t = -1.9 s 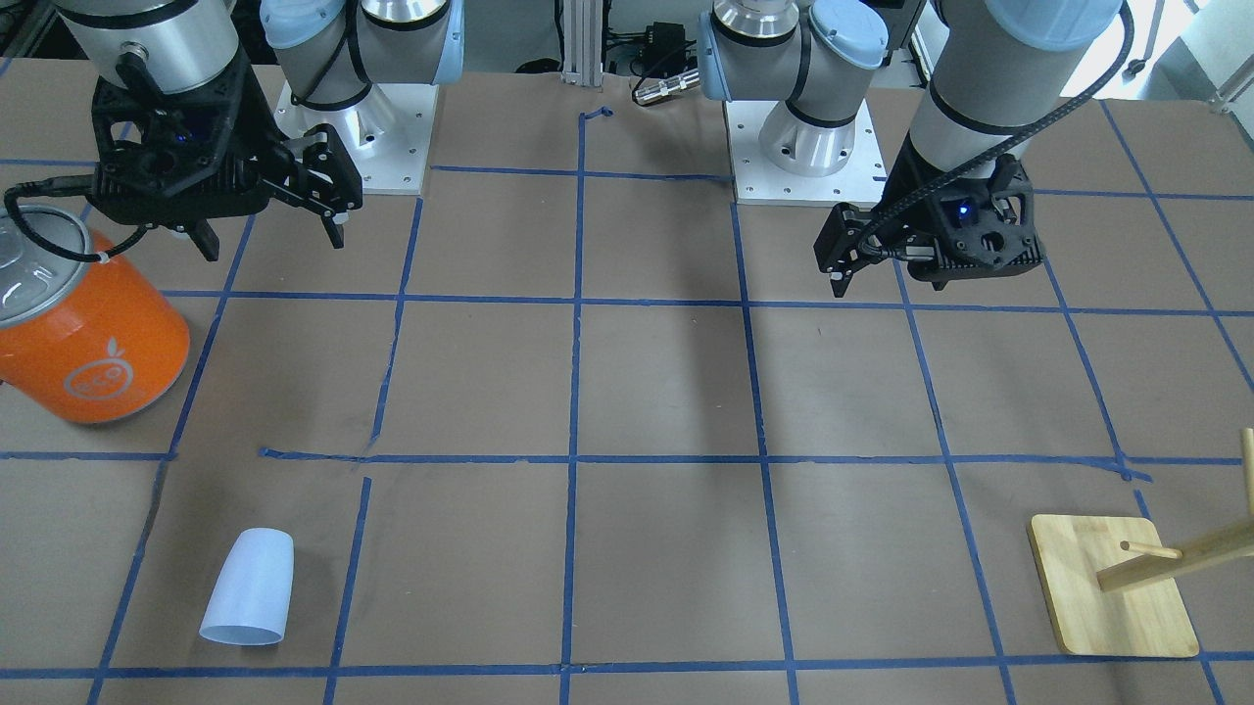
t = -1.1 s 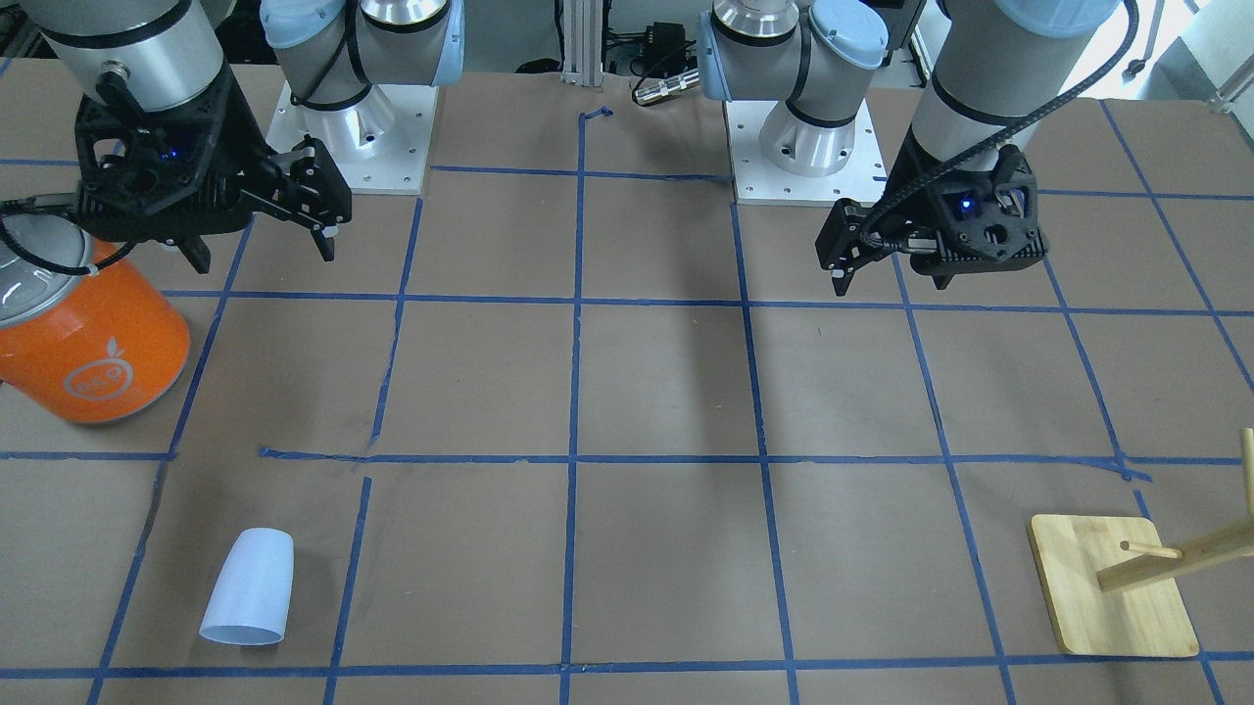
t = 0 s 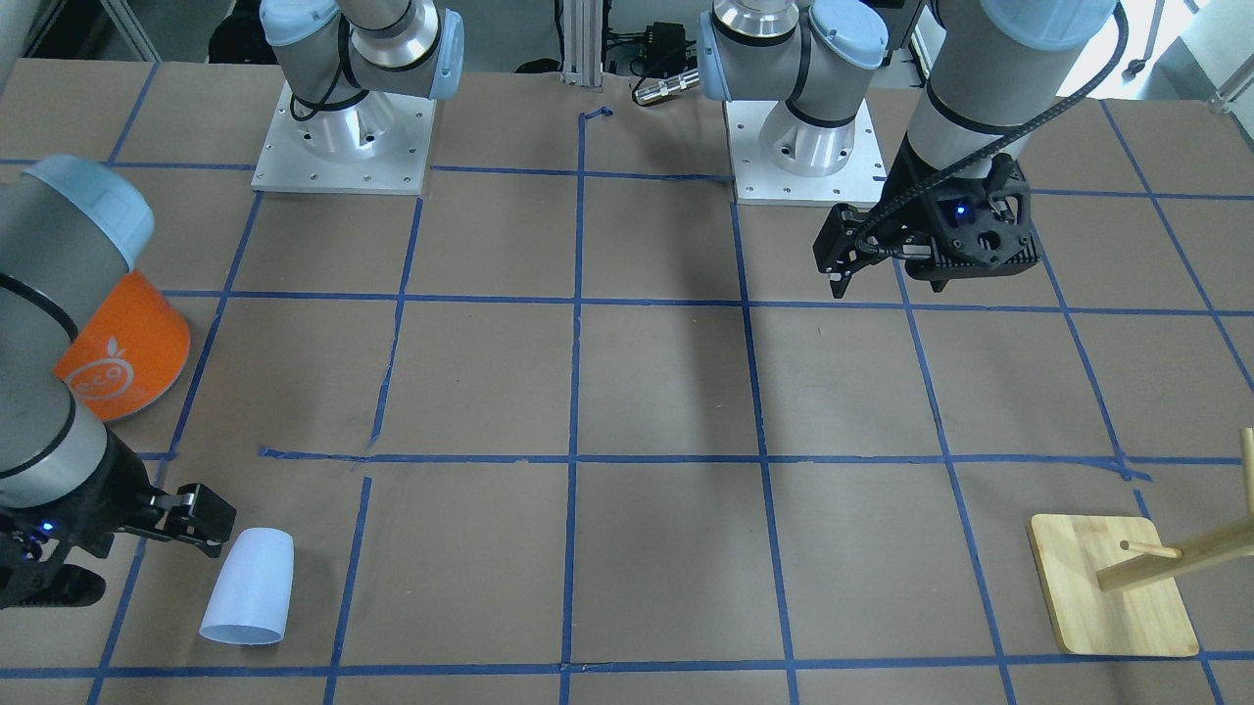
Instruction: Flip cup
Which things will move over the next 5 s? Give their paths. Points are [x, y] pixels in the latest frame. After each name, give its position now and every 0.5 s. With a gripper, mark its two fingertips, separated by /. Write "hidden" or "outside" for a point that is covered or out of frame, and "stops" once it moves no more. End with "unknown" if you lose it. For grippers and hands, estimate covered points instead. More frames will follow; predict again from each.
pale blue plastic cup: [249, 587] [249, 587] [249, 587] [249, 587] [249, 587] [276, 582] [325, 573] [379, 561] [495, 527] [569, 501] [587, 486]
robot's left gripper: [927, 290]/[838, 295] [928, 293]/[839, 298] [929, 295]/[840, 300] [929, 295]/[840, 300] [929, 295]/[840, 300] [930, 295]/[840, 301] [932, 295]/[843, 300] [935, 294]/[846, 300] [942, 294]/[852, 301] [953, 298]/[863, 303] [955, 300]/[864, 304]
robot's right gripper: [215, 547]/[112, 547] [257, 589]/[161, 592] [278, 604]/[189, 607] [291, 605]/[206, 608] [297, 613]/[214, 616] [284, 625]/[228, 627] [274, 624]/[248, 625] [396, 597]/[369, 605] [547, 540]/[524, 554] [614, 510]/[601, 530] [650, 472]/[649, 492]

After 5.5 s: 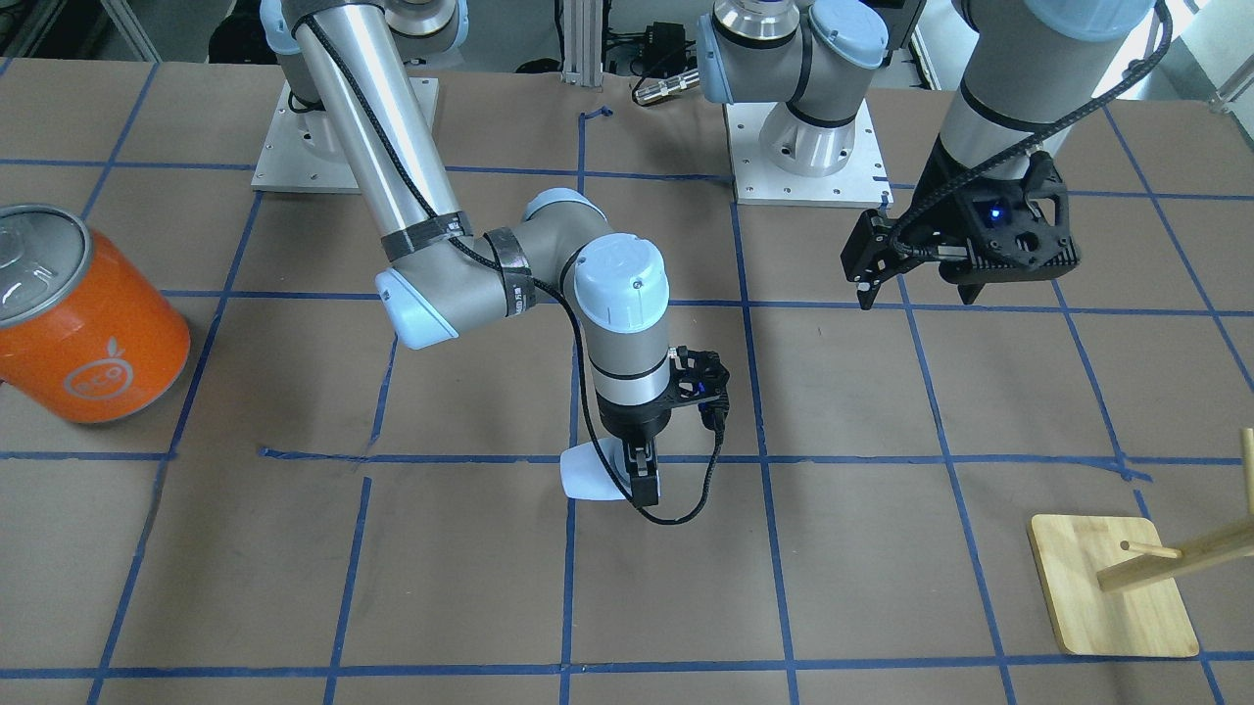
pale blue plastic cup: [605, 470] [605, 468] [615, 467] [625, 467] [631, 466] stops
robot's left gripper: [957, 302]/[865, 306] [952, 303]/[862, 307] [951, 302]/[860, 306] [949, 302]/[859, 307] [946, 310]/[857, 314] [952, 313]/[864, 318] [900, 358]/[820, 357] [795, 442]/[728, 431] [723, 465]/[659, 452] [693, 471]/[631, 459] [674, 476]/[617, 464]
robot's right gripper: [643, 465]/[645, 484] [642, 464]/[644, 482] [646, 461]/[648, 479] [648, 453]/[651, 481] [650, 430]/[656, 491] [610, 413]/[607, 481] [477, 368]/[440, 445] [384, 309]/[311, 380] [357, 300]/[262, 357] [342, 273]/[232, 312] [325, 245]/[212, 262]

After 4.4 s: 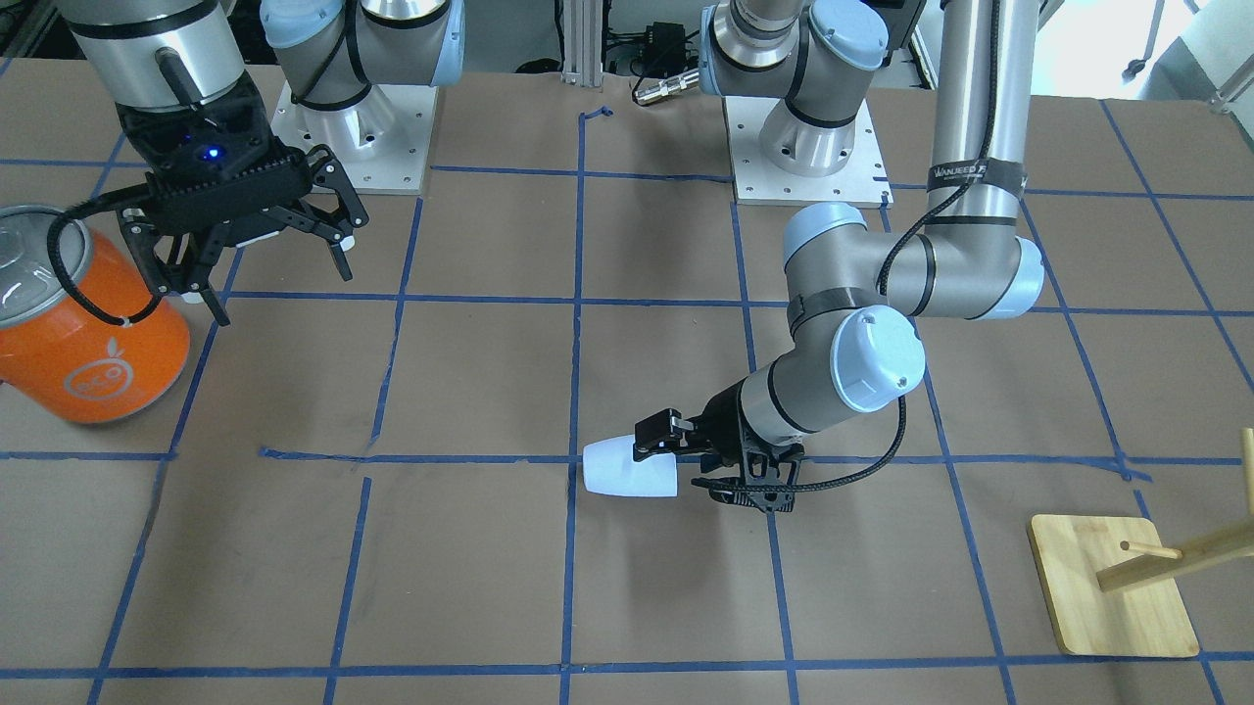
pale blue plastic cup: [631, 466] [639, 467] [660, 475] [704, 496] [753, 519] [833, 547] [887, 564] stops
robot's left gripper: [695, 470]/[634, 458] [675, 475]/[618, 464] [653, 480]/[626, 475] [651, 500]/[645, 500] [713, 530]/[711, 531] [791, 559]/[788, 559] [851, 583]/[848, 583] [849, 585]/[847, 586] [870, 581]/[826, 583] [909, 545]/[828, 549] [962, 406]/[868, 410]
robot's right gripper: [345, 279]/[236, 320] [330, 246]/[217, 267] [323, 238]/[213, 244] [332, 236]/[223, 243] [330, 237]/[221, 243] [333, 229]/[228, 232] [322, 224]/[214, 227] [331, 224]/[225, 229] [324, 222]/[216, 225] [293, 217]/[180, 213] [296, 197]/[179, 202]

